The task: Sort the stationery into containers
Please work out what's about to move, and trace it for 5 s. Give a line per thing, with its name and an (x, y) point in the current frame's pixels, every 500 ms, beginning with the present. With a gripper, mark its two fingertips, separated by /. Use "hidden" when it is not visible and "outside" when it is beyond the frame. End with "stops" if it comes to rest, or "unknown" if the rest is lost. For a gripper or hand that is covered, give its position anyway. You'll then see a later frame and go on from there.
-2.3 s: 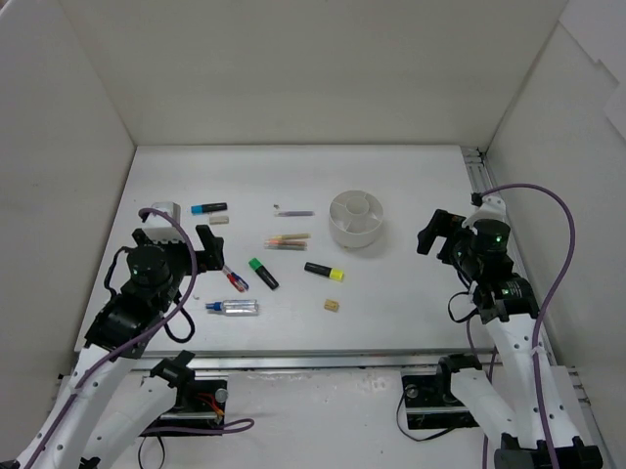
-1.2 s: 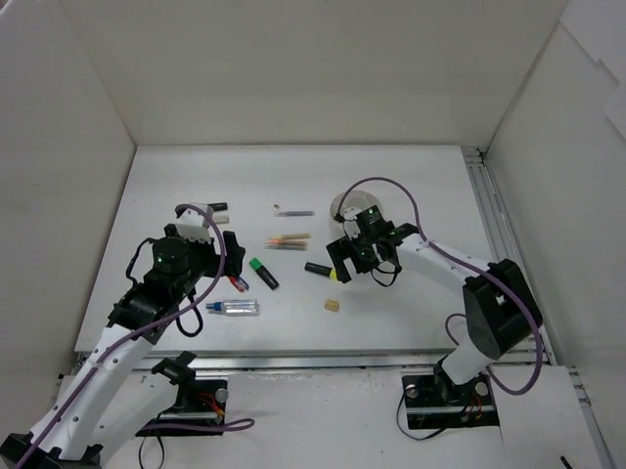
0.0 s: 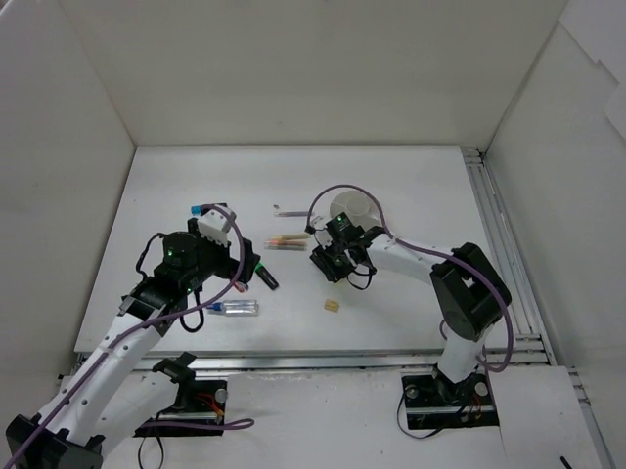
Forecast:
yellow-capped black highlighter: (327, 270) (320, 278) hidden hidden hidden hidden hidden hidden (368, 209) (379, 195) (374, 193)
robot's left gripper: (228, 242)/(260, 255) (284, 265)/(301, 299) (302, 280)/(309, 304) (302, 300)/(302, 302) (307, 277)/(309, 279) (308, 267)/(310, 268) (310, 260)/(312, 261) (293, 249)/(324, 269) (223, 238)/(259, 240) (209, 249)/(243, 246) (209, 249)/(243, 246)
robot's right gripper: (329, 278)/(334, 275) (311, 290)/(314, 289) (311, 306)/(315, 306) (313, 299)/(316, 299) (303, 275)/(323, 268) (306, 240)/(329, 237) (302, 233)/(307, 232) (313, 225)/(319, 225) (380, 181)/(387, 182) (378, 177)/(385, 177) (372, 177)/(379, 176)

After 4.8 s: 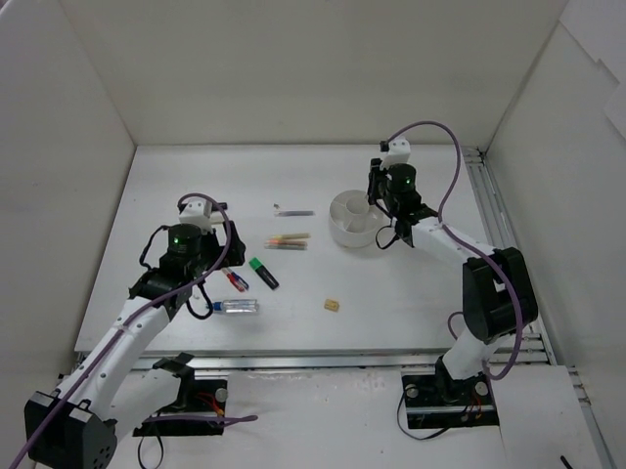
green-capped black highlighter: (264, 274) (264, 274) (264, 274) (264, 274) (264, 273) (263, 273) (264, 274) (297, 239) (333, 201) (362, 177) (370, 193)
robot's left gripper: (210, 249)/(244, 246) (209, 248)/(242, 245) (209, 250)/(242, 247) (206, 250)/(238, 241) (174, 275)/(204, 256) (172, 284)/(201, 263) (170, 286)/(199, 264) (169, 286)/(198, 264) (174, 276)/(203, 256) (182, 261)/(213, 247) (185, 260)/(216, 248)
robot's right gripper: (372, 174)/(378, 174) (370, 179)/(381, 179) (369, 175)/(402, 175) (337, 218)/(369, 208) (254, 268)/(277, 246) (248, 266)/(269, 248) (250, 269)/(255, 265) (251, 263)/(256, 259) (311, 169)/(317, 166) (354, 161)/(359, 159) (365, 182)/(369, 180)

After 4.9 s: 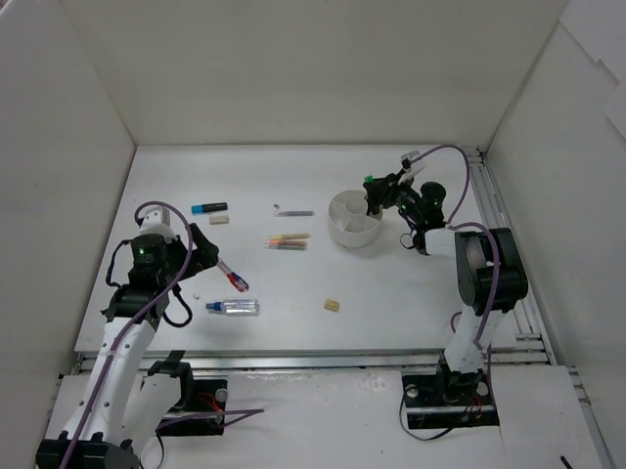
green-capped black highlighter: (371, 193) (370, 193) (371, 211) (370, 216) hidden hidden (370, 216) (370, 216) hidden hidden hidden
blue-capped black highlighter: (209, 208) (209, 208) (209, 208) (209, 208) (209, 208) (209, 208) (209, 208) (209, 208) (220, 200) (232, 191) (283, 240)
robot's left gripper: (184, 260)/(215, 248) (188, 259)/(218, 248) (187, 258)/(218, 247) (182, 250)/(213, 235) (180, 227)/(204, 203) (185, 213)/(202, 188) (188, 218)/(201, 193) (197, 215)/(204, 201) (201, 206)/(202, 203) (228, 180)/(229, 179) (295, 221)/(295, 221)
robot's right gripper: (364, 183)/(368, 181) (364, 182)/(369, 180) (367, 193)/(374, 190) (364, 187)/(388, 179) (355, 176)/(392, 169) (373, 197)/(409, 195) (376, 197)/(412, 198) (382, 198)/(418, 200) (382, 199)/(419, 201) (353, 210)/(386, 201) (335, 236)/(361, 224)

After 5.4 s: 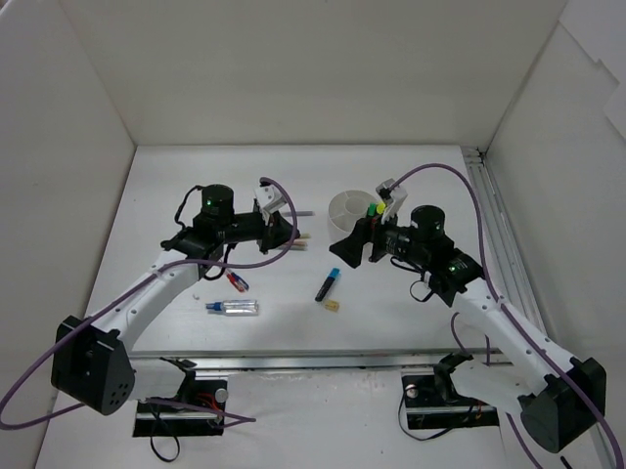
blue-capped black highlighter: (328, 284) (334, 288) (334, 288) (331, 285) (328, 281) (331, 275) (331, 275) (329, 276) hidden (375, 193) (372, 197)
robot's left gripper: (300, 232)/(300, 233) (262, 236)/(288, 249) (243, 248)/(273, 255) (235, 247)/(265, 255) (230, 249)/(261, 255) (227, 252)/(259, 257) (227, 253)/(259, 258) (224, 251)/(256, 255) stops
robot's right gripper: (331, 246)/(352, 234) (325, 270)/(356, 270) (329, 269)/(356, 283) (336, 276)/(344, 281) (335, 268)/(337, 269) (329, 219)/(329, 219) (325, 250)/(348, 257) (327, 268)/(340, 273) (318, 254)/(325, 254) (358, 196)/(365, 195) (371, 187)/(377, 185)

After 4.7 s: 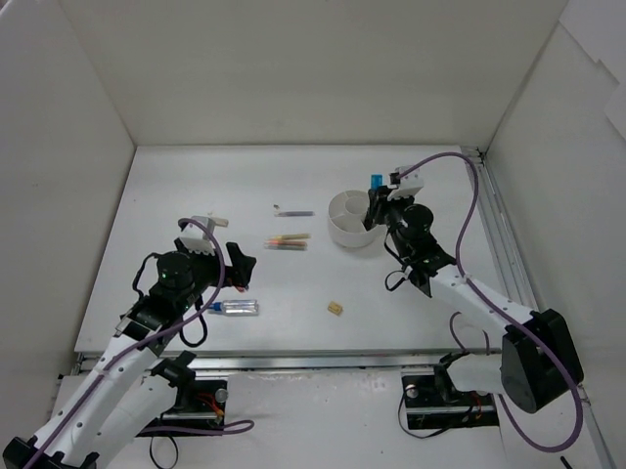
blue-capped black highlighter: (375, 193) (371, 199) (369, 200) (372, 204) (373, 218) stops
clear bottle with blue cap: (233, 307) (233, 307) (233, 307) (233, 307) (233, 307) (233, 307) (233, 307) (233, 307) (236, 310) (242, 313) (253, 280)
robot's left gripper: (220, 253)/(253, 257) (219, 253)/(252, 256) (222, 253)/(255, 257) (223, 251)/(256, 255) (221, 250)/(254, 254) (214, 252)/(248, 251) (203, 268)/(236, 258) (186, 317)/(212, 293) (179, 323)/(202, 295) (187, 313)/(211, 289) (204, 296)/(228, 277)
robot's right gripper: (372, 190)/(379, 189) (365, 196)/(371, 193) (363, 194)/(369, 192) (367, 201)/(373, 199) (365, 204)/(378, 200) (351, 201)/(382, 192) (322, 264)/(351, 248) (265, 309)/(277, 278) (243, 321)/(249, 297) (255, 322)/(257, 313) (265, 290)/(271, 283)

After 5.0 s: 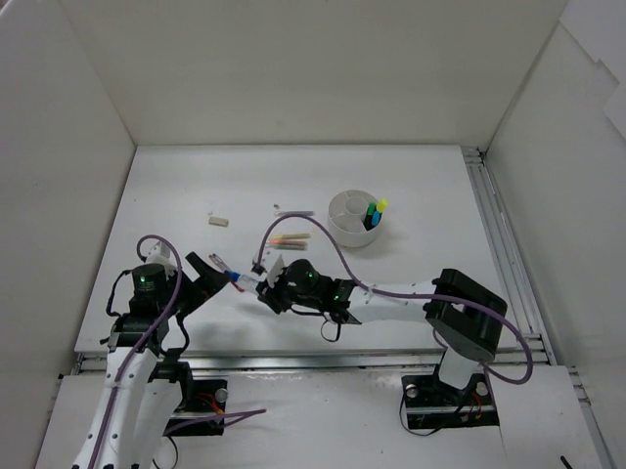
clear bottle with blue cap: (250, 284) (282, 238) (278, 255) (280, 256) hidden hidden (348, 196) (358, 179) (348, 183) (353, 187) hidden
robot's left gripper: (204, 296)/(228, 278) (230, 274)/(252, 263) (256, 245)/(279, 241) (277, 242)/(283, 241) (283, 242)/(289, 242) (282, 242)/(291, 242) (242, 222)/(272, 220) (208, 243)/(238, 234) (206, 248)/(235, 239) stops
robot's right gripper: (260, 295)/(265, 288) (290, 251)/(296, 245) (284, 271)/(290, 264) (281, 268)/(287, 262) (271, 266)/(284, 253) (274, 259)/(281, 253) (313, 226)/(321, 222) (351, 184)/(359, 181) (342, 186)/(349, 183) (346, 191)/(353, 188) (340, 199)/(357, 191)

